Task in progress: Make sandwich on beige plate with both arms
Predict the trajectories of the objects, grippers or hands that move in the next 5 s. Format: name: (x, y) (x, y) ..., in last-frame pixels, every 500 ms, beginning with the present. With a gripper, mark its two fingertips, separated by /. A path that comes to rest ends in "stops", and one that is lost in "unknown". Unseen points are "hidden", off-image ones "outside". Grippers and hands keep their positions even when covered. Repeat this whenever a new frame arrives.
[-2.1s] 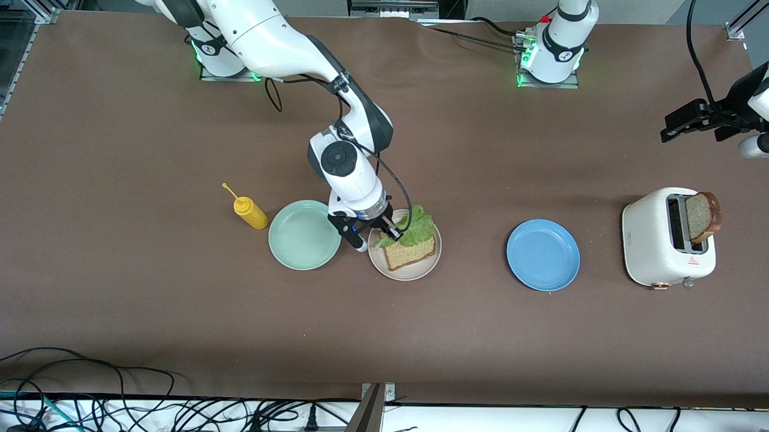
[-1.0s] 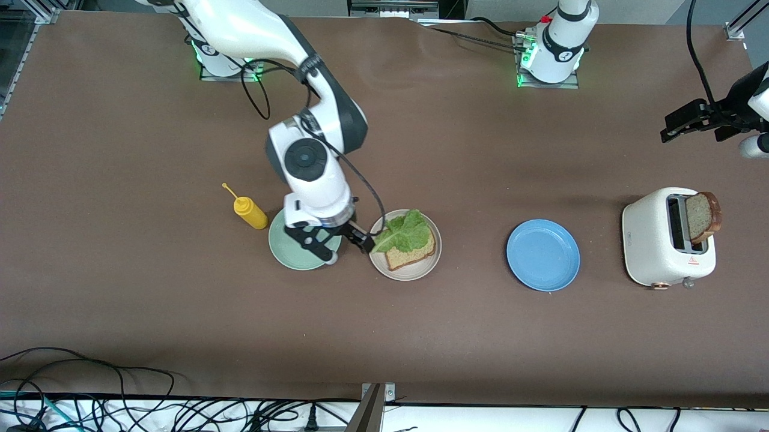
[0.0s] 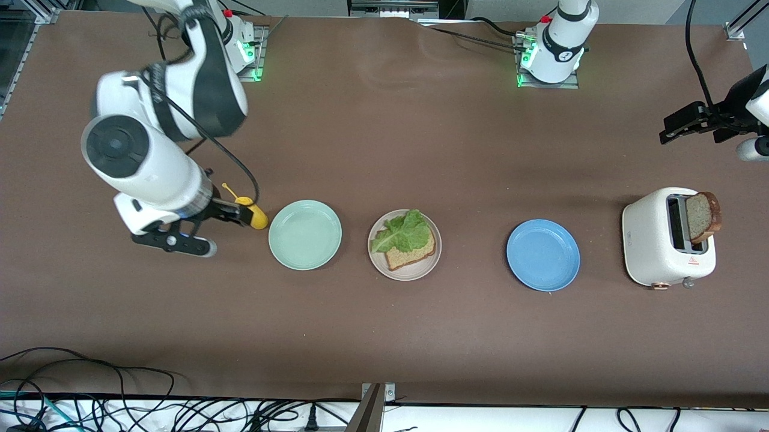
robot's left gripper: (663, 138)/(713, 137) (663, 139)/(712, 138) (665, 139)/(715, 138) (666, 139)/(715, 138) (698, 155)/(747, 152) (726, 178)/outside (725, 180)/outside (717, 181)/(764, 178) (697, 182)/(745, 180) (681, 173)/(730, 173) (666, 166)/(716, 169)
robot's right gripper: (199, 213)/(241, 222) (139, 189)/(184, 194) (82, 178)/(128, 175) (57, 173)/(100, 165) (72, 178)/(114, 170) (84, 180)/(126, 170) (90, 180)/(130, 170) (115, 193)/(150, 182) (159, 191)/(189, 175) (171, 202)/(191, 179) (197, 219)/(212, 192)

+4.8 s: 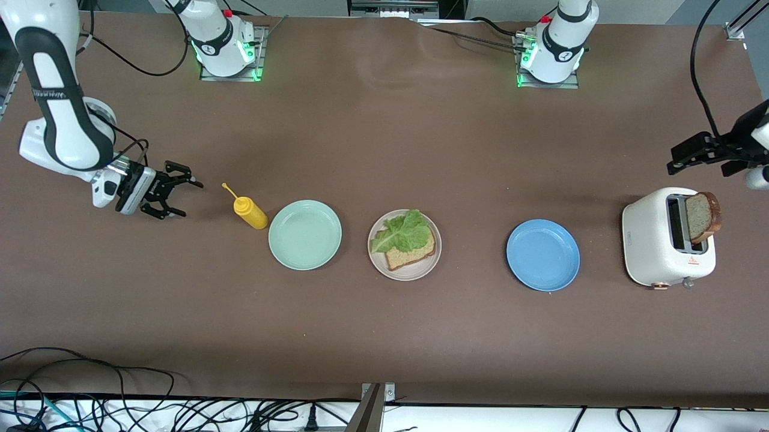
yellow mustard bottle: (249, 211) (249, 211) (249, 211) (249, 211) (247, 214) (227, 219) (206, 236) (207, 255) (245, 256) (284, 244) (314, 229)
robot's left gripper: (670, 169)/(720, 170) (665, 161)/(716, 163) (659, 156)/(711, 159) stops
robot's right gripper: (186, 214)/(202, 188) (216, 226)/(228, 197) (237, 227)/(247, 197) (249, 229)/(259, 200) (259, 225)/(263, 212) (242, 225)/(243, 220) (217, 238)/(218, 235) (217, 258)/(218, 255) (248, 258)/(250, 255) (281, 245)/(283, 243) (312, 233)/(314, 230)

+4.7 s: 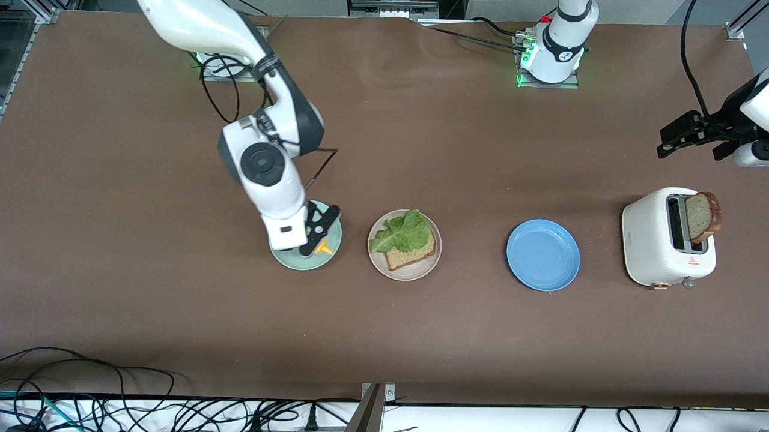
yellow mustard bottle: (303, 235) (325, 223) (332, 222) (336, 224) (331, 229) (297, 237) (275, 260) (230, 257) (207, 256) (208, 254) (219, 246)
robot's right gripper: (299, 239)/(301, 237) (321, 229)/(323, 227) (349, 231)/(350, 229) (332, 231)/(333, 229) (328, 236)/(329, 233) (299, 246)/(301, 243) (272, 259)/(275, 256) (232, 255)/(234, 252) (217, 260)/(219, 256) (224, 261)/(225, 257) (233, 253)/(235, 250)

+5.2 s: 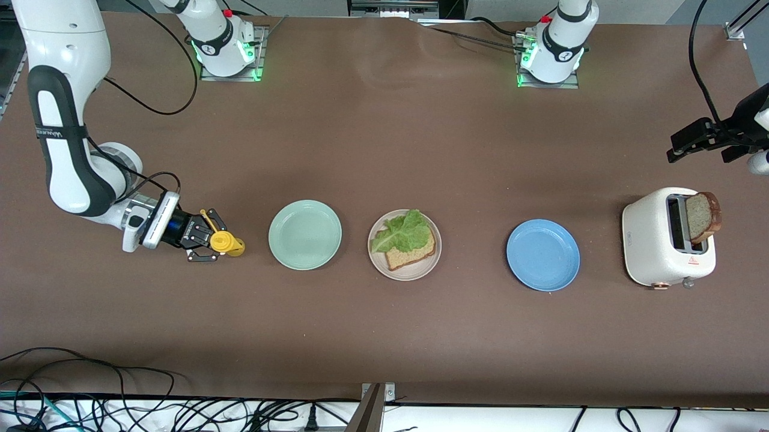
yellow mustard bottle: (225, 242) (227, 243) (228, 244) (229, 245) (229, 245) (233, 244) (243, 243) stops
robot's left gripper: (671, 157)/(721, 157) (671, 157)/(721, 157) (670, 157)/(721, 157) (670, 157)/(721, 157) (669, 159)/(719, 159) (669, 159)/(719, 159) (669, 159)/(719, 159) (669, 159)/(719, 159) (669, 159)/(719, 159) (669, 159)/(719, 159) (696, 170)/(744, 167)
robot's right gripper: (240, 250)/(241, 246) (240, 250)/(241, 247) (242, 251)/(244, 248) (243, 252)/(244, 249) (242, 253)/(244, 250) (242, 254)/(243, 251) (254, 253)/(255, 250) (257, 247)/(259, 244) (245, 256)/(255, 236) (221, 261)/(237, 232) (202, 259)/(219, 230)

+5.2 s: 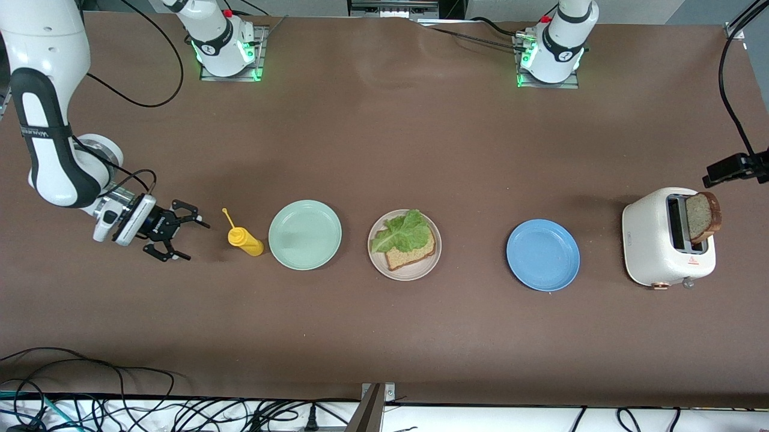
slice of bread: (700, 217) (700, 217) (700, 217) (701, 217) (701, 217) (704, 218) (709, 219) (699, 219) (644, 230) (556, 241) (499, 252)
robot's left gripper: (706, 181)/(756, 177) (723, 204)/outside (697, 218)/(739, 220) (701, 215)/(739, 219) (693, 215)/(714, 218) (703, 214)/(708, 215) (717, 213)/(722, 214) (712, 211)/(716, 212) (659, 220)/(662, 220) (570, 233)/(572, 233) (511, 245)/(512, 244)
robot's right gripper: (191, 257)/(209, 228) (167, 246)/(186, 218) (137, 231)/(160, 206) (114, 196)/(141, 173) (87, 166)/(122, 150) (77, 153)/(119, 144) (60, 157)/(106, 153) (63, 157)/(109, 154) stops

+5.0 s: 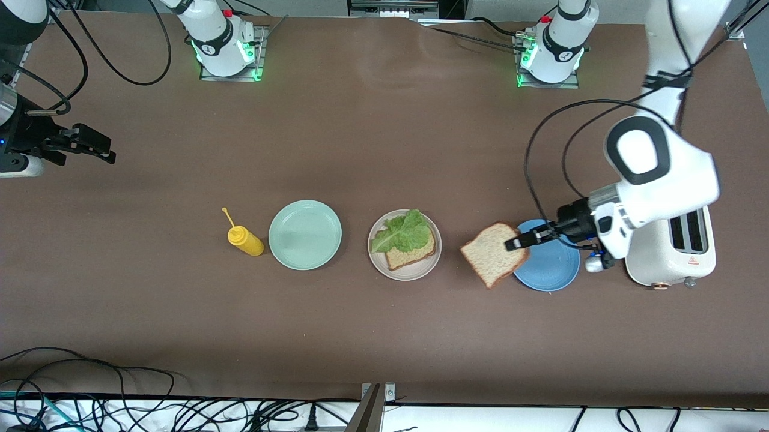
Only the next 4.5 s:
slice of bread: (495, 253) (459, 245) (429, 239) (415, 240) (405, 243) (400, 245) (403, 247) (410, 248) (417, 249) (419, 250)
robot's left gripper: (507, 246)/(508, 245) (468, 240)/(470, 239) (436, 230)/(437, 229) (424, 231)/(425, 230) (411, 235)/(412, 234) (407, 238)/(408, 237) (409, 239)/(414, 237) (418, 245)/(435, 241) (436, 253)/(454, 249) (445, 251)/(464, 248)

